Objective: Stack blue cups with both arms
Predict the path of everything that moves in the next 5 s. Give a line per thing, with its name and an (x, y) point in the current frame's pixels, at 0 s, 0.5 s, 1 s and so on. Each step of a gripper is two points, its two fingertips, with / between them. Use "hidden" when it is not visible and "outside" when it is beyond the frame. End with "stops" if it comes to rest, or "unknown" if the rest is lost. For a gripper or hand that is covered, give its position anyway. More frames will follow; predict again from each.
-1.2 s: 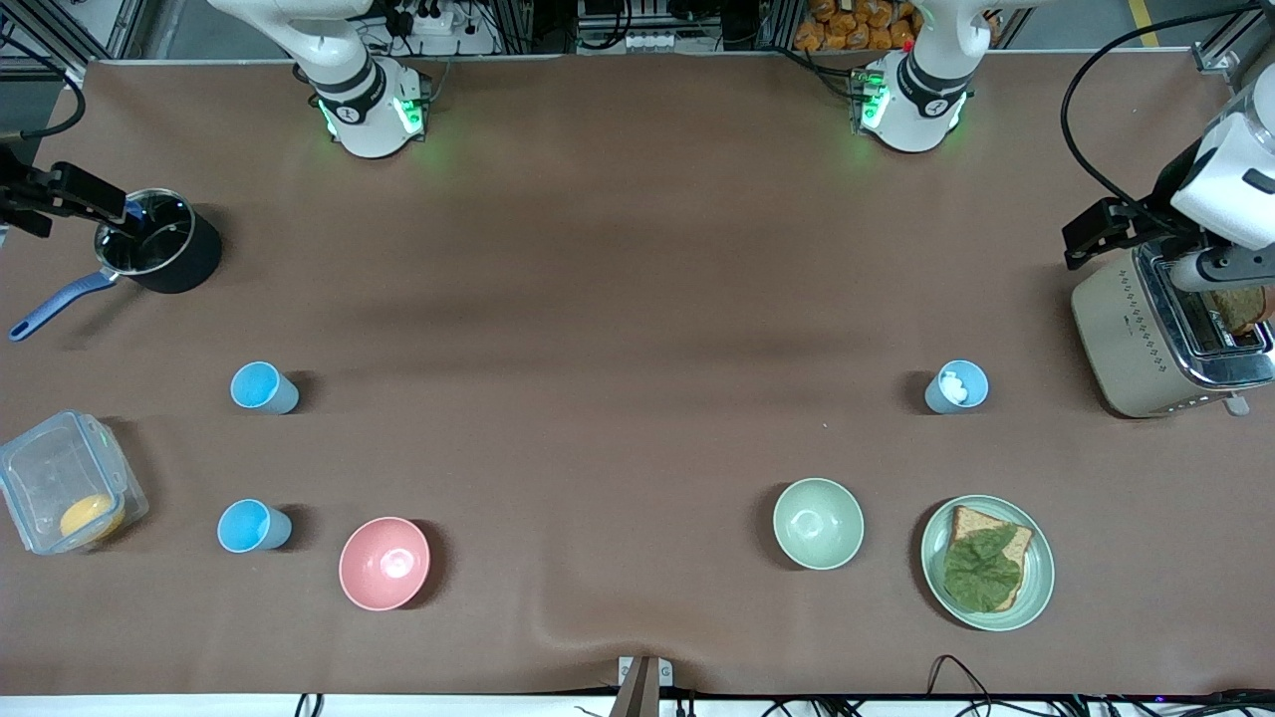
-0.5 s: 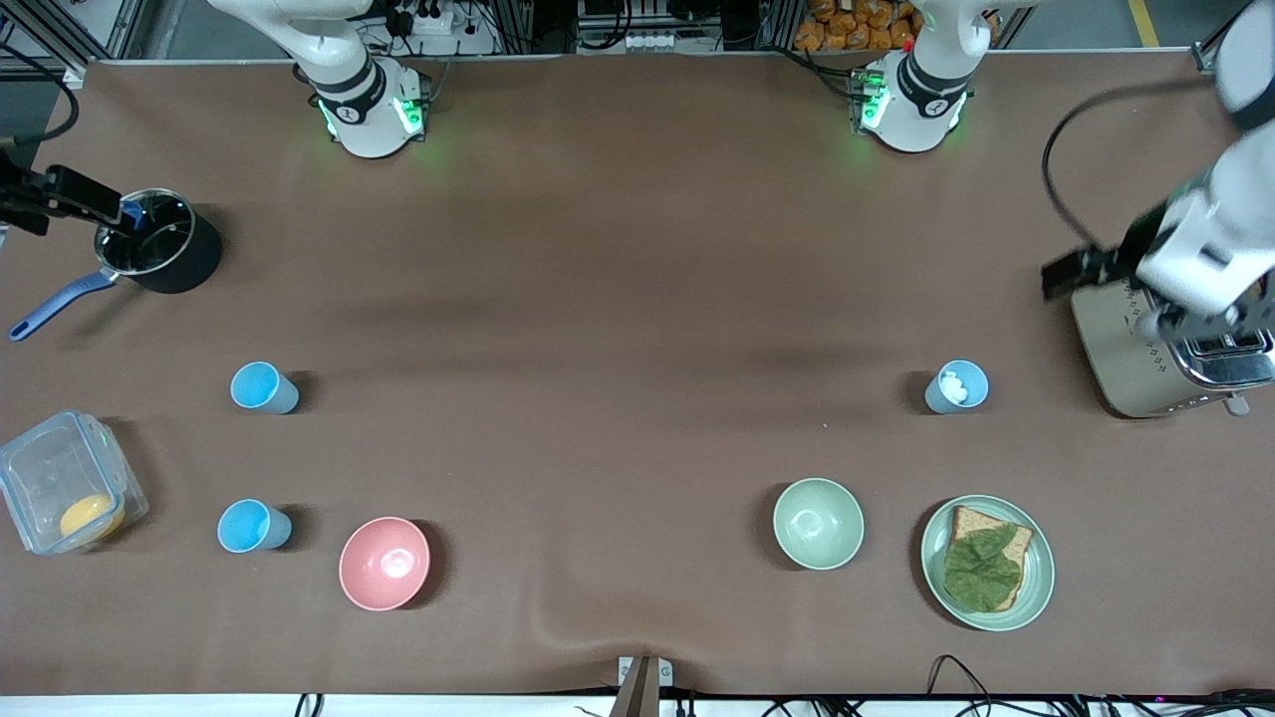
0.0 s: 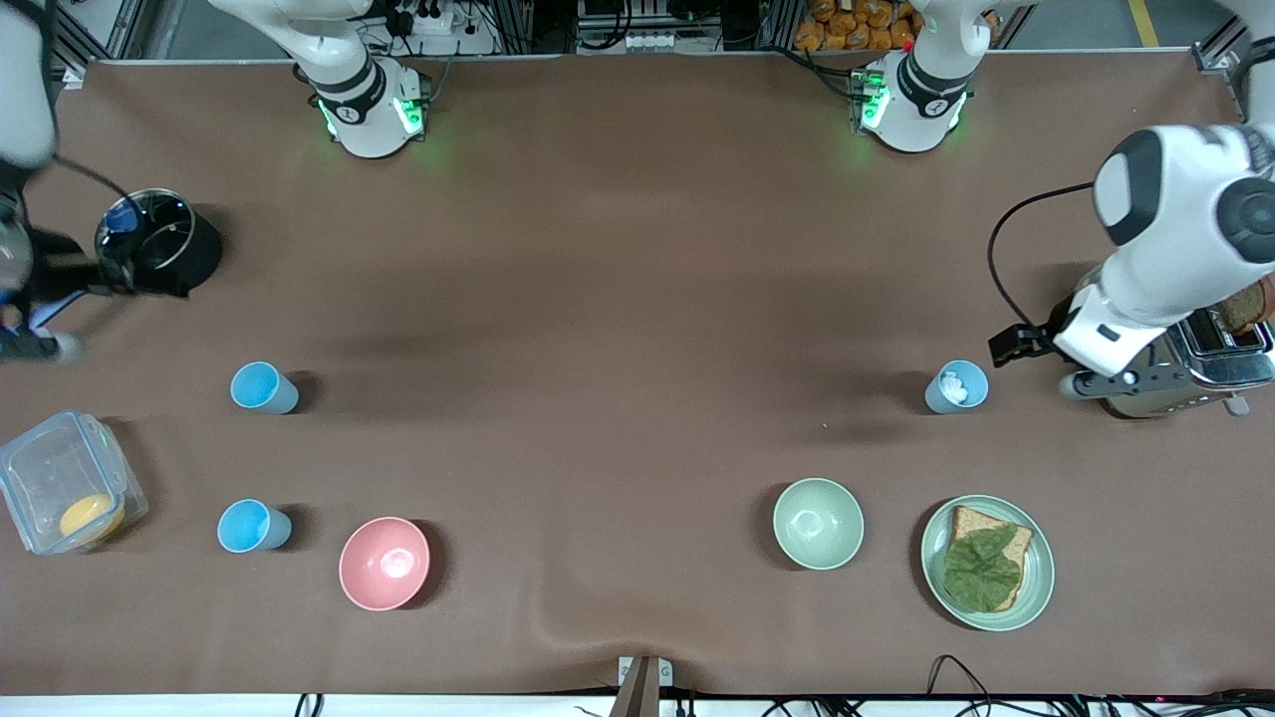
blue plastic cup: (263, 388) (263, 388) (264, 388) (265, 388) (265, 388) (264, 390) (260, 379) (314, 357) (429, 337) (556, 314) (611, 304)
pale blue cup with white contents: (956, 386) (956, 386) (956, 386) (915, 380) (776, 345) (654, 317) (632, 319) stops
robot's left gripper: (999, 362)/(1062, 356) (979, 383)/(1034, 383) (965, 390)/(1008, 391) (963, 392)/(966, 393) (790, 349)/(792, 348) (655, 306)/(657, 306) (639, 322)/(664, 313) (752, 327)/(817, 305) (942, 360)/(1016, 350) (1042, 305)/(1127, 297) (1079, 260)/(1167, 254)
robot's right gripper: (113, 285)/(183, 287) (166, 343)/(222, 345) (187, 380)/(240, 380) (206, 399)/(258, 395) (212, 391)/(262, 387) (229, 397)/(258, 395) (235, 392)/(237, 391) (293, 348)/(296, 349) (415, 331)/(417, 332) (547, 306)/(549, 307) (606, 290)/(607, 291)

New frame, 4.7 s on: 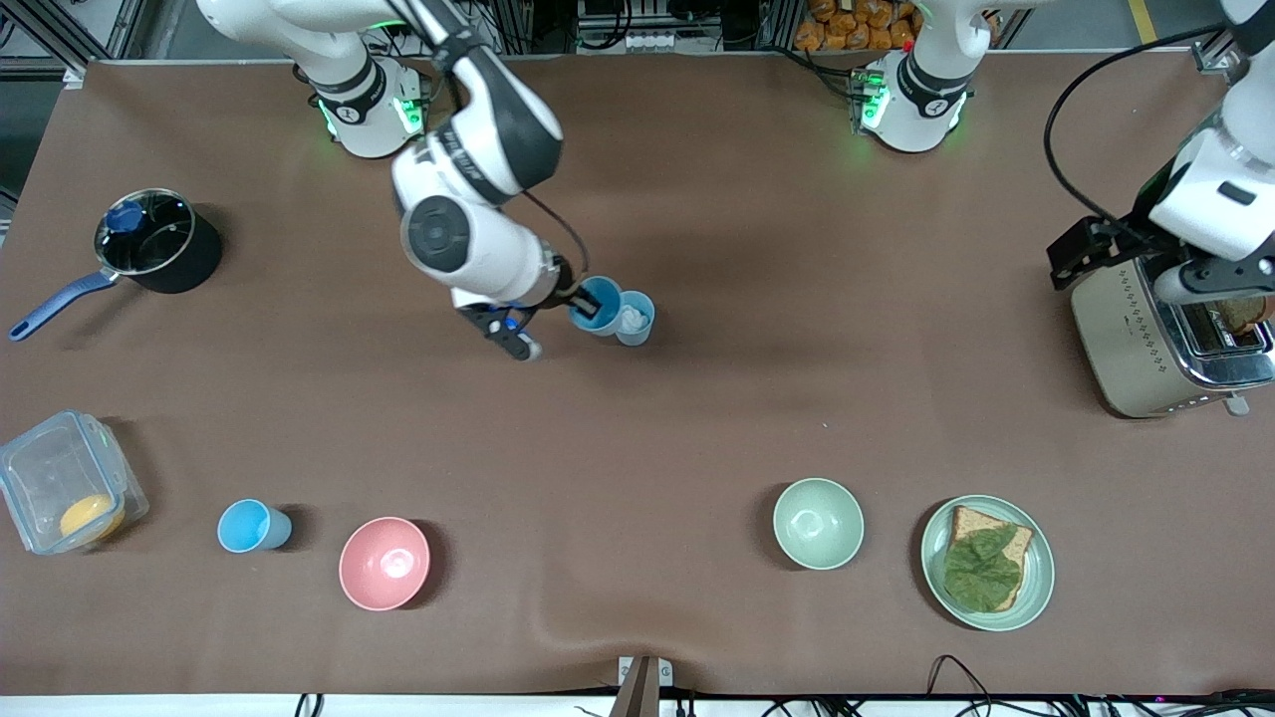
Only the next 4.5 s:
blue plastic cup: (600, 307) (618, 302) (628, 302) stops
robot's left gripper: (1059, 284)/(1145, 275) (1074, 249)/(1158, 244) (1058, 228)/(1140, 226) (1054, 226)/(1137, 224) (1057, 217)/(1140, 216) (1063, 213)/(1146, 211) (1065, 211)/(1149, 210) (1066, 211)/(1152, 209) (1067, 212)/(1153, 209) (1075, 210)/(1161, 206)
robot's right gripper: (585, 297)/(586, 298) (607, 289)/(609, 291) (614, 288)/(615, 289) (619, 294)/(620, 295) (596, 284)/(621, 307) (457, 287)/(512, 314) (238, 310)/(303, 310) (160, 272)/(230, 267) (158, 273)/(231, 270) (126, 249)/(205, 248)

